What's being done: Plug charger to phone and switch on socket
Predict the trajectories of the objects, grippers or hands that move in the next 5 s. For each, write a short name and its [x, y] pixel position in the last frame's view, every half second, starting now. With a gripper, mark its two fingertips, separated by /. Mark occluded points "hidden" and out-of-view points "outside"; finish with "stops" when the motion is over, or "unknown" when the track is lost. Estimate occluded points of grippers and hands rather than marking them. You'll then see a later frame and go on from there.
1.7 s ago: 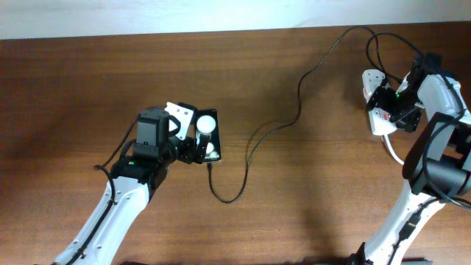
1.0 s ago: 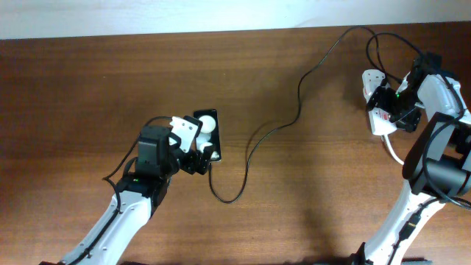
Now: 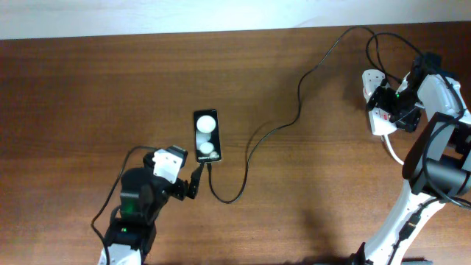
robot's left gripper: [171, 149]/[203, 165] [170, 156]/[202, 171] [146, 167]/[184, 176] [127, 166]/[168, 169] stops

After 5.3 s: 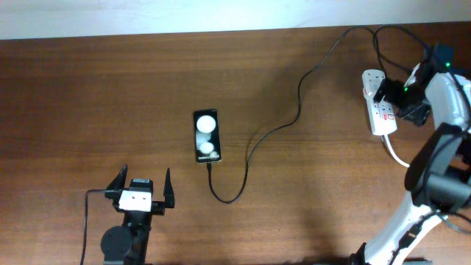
robot's right gripper: [376, 100]/[405, 117] [420, 56]/[458, 77] [412, 62]/[450, 82] [356, 133]/[391, 148] [349, 100]/[385, 102] [334, 109]/[371, 101] [332, 123]/[369, 115] [321, 161]/[354, 153] [319, 171]/[352, 164] [316, 172]/[350, 163] [315, 168]/[352, 154]

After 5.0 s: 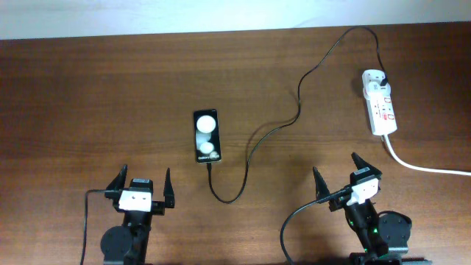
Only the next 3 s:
robot's right gripper: [315, 168]/[352, 154] [323, 163]/[362, 154] stops

